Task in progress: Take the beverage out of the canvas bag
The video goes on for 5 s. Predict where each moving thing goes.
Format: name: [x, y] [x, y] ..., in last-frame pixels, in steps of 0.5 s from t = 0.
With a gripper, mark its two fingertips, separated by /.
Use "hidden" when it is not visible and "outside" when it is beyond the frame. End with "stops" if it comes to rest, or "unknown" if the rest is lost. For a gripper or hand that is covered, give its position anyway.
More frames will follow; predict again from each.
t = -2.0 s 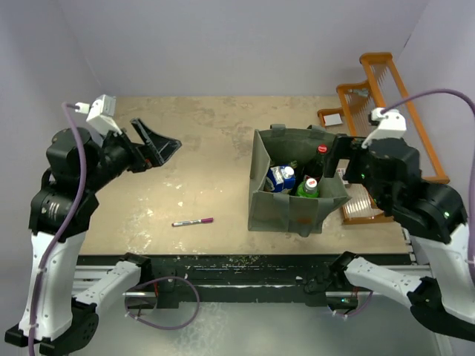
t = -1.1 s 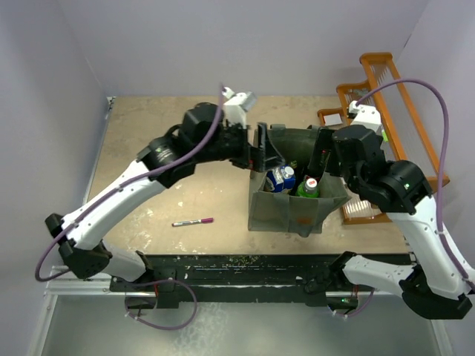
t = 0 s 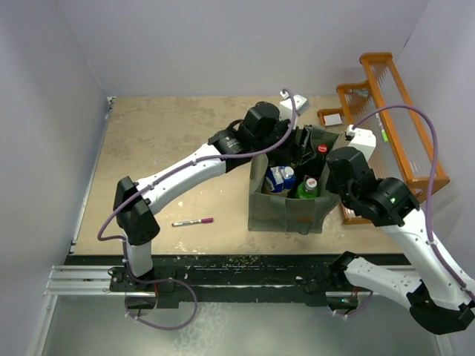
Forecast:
glass cola bottle: [313, 168] [314, 168] [313, 170] [311, 173] [309, 177] [308, 178] [311, 174] [315, 154] [297, 124] [256, 87] [202, 76]
robot's left gripper: [299, 144]/[316, 156] [315, 152]/[325, 162] [324, 148]/[332, 158] [326, 146]/[333, 156] [329, 149]/[333, 156] [328, 150]/[333, 157] [332, 142]/[336, 148] [335, 109]/[341, 115] [297, 75]/[305, 76] [235, 22]/[242, 19] [170, 10]/[176, 6]

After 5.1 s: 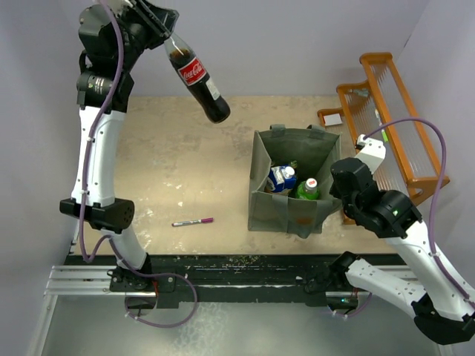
glass cola bottle: [194, 75] [194, 100] [190, 106] stops
robot's left gripper: [169, 15]/[176, 11] [177, 58]/[185, 57] [182, 70]/[189, 70] [184, 75]/[191, 76] [186, 76]/[193, 77] [171, 61]/[196, 64] [194, 92]/[216, 93] [253, 118]/[272, 130] [289, 136]/[307, 154] [287, 143]/[306, 160] [288, 147]/[307, 164]
robot's right gripper: [340, 178]/[340, 178] [339, 177]/[339, 177] [339, 176]/[339, 176] [339, 175]/[340, 176] [339, 175]/[340, 175] [339, 175]/[340, 175] [334, 175]/[338, 176] [323, 178]/[349, 184] [325, 184]/[356, 194] [317, 190]/[344, 203] [309, 205]/[333, 211]

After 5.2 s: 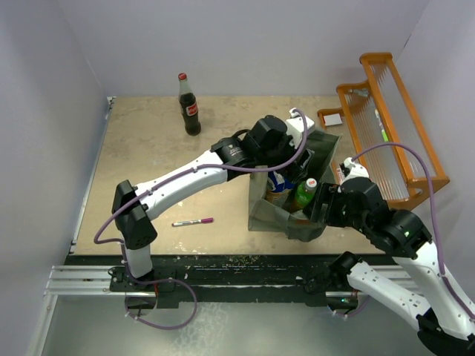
blue and orange juice carton: [278, 189] [278, 189] [278, 189] [278, 189] [278, 189] [278, 189] [278, 187] [279, 181] [276, 158] [273, 136] [245, 106]
robot's left gripper: [288, 156]/[306, 174] [279, 159]/[298, 178] [271, 170]/[287, 190] [278, 173]/[289, 193] [281, 177]/[289, 192] [280, 176]/[289, 190] [277, 175]/[287, 188] [280, 163]/[292, 174] [282, 146]/[296, 155] [259, 115]/[275, 116] [224, 80]/[242, 81]

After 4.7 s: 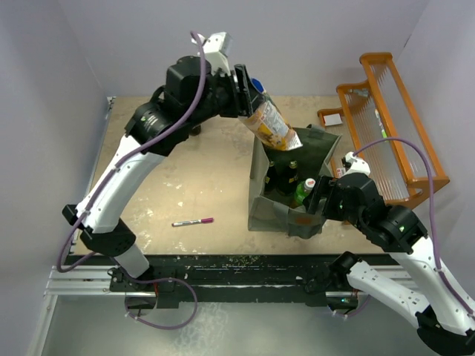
blue and orange juice carton: [268, 117] [226, 96] [199, 127] [183, 145] [184, 133] [187, 127] stops
robot's left gripper: [247, 96]/[264, 96] [198, 71]/[218, 73] [191, 112]/[210, 116] [168, 128]/[184, 128] [173, 114]/[188, 113] [176, 111]/[190, 109] [170, 100]/[194, 95] [168, 114]/[192, 106] [245, 126]/[266, 128] [308, 156]/[327, 175] [312, 164]/[328, 182]
robot's right gripper: [304, 200]/[329, 205] [303, 201]/[328, 205] [302, 202]/[327, 205] [302, 203]/[327, 206] [304, 202]/[330, 206] [304, 202]/[330, 206] [304, 201]/[330, 205] [305, 201]/[331, 204] [312, 207]/[332, 213] [331, 210]/[339, 215] [328, 211]/[335, 215]

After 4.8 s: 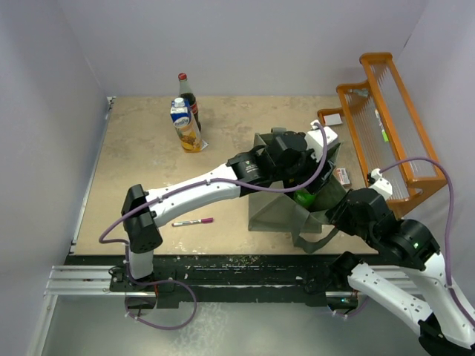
green and orange plastic bottle: [302, 199] [302, 199] hidden [299, 200] [299, 200] [301, 191] [302, 177] [278, 155] [223, 163] [209, 212] [210, 248]
robot's left gripper: [312, 163]/[329, 182] [310, 165]/[325, 182] [306, 176]/[319, 193] [306, 180]/[318, 194] [305, 180]/[316, 194] [304, 165]/[319, 178] [300, 146]/[319, 155] [254, 116]/[273, 117] [199, 123]/[216, 121] [204, 133]/[204, 133] [196, 159]/[210, 159]
robot's right gripper: [329, 212]/[335, 215] [328, 210]/[336, 214] [327, 209]/[337, 212] [326, 207]/[337, 211] [325, 207]/[337, 211] [325, 207]/[338, 212] [323, 206]/[338, 211] [323, 207]/[338, 211] [324, 207]/[339, 212] [323, 207]/[338, 212] [316, 209]/[332, 212]

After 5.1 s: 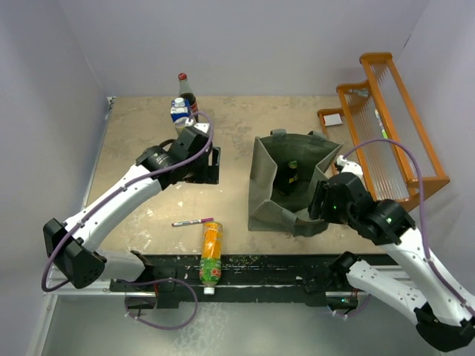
green and orange plastic bottle: [211, 256] [211, 256] [211, 256] [214, 238] [216, 199] [213, 177] [208, 177] [208, 170] [208, 165] stops
robot's left gripper: [195, 176]/[217, 178] [200, 233]/[224, 239] [198, 247]/[222, 251] [213, 237]/[223, 238] [214, 187]/[223, 184] [214, 175]/[218, 166] [207, 173]/[209, 163] [206, 166]/[207, 155] [208, 162]/[208, 151] [208, 159]/[208, 148] [201, 173]/[204, 146]
robot's right gripper: [310, 208]/[328, 211] [302, 201]/[325, 204] [310, 197]/[338, 201] [319, 176]/[350, 175] [271, 144]/[298, 125] [232, 193]/[230, 158] [235, 197]/[239, 160] [223, 199]/[228, 166] [218, 193]/[229, 159] [215, 180]/[224, 156] [212, 180]/[220, 157]

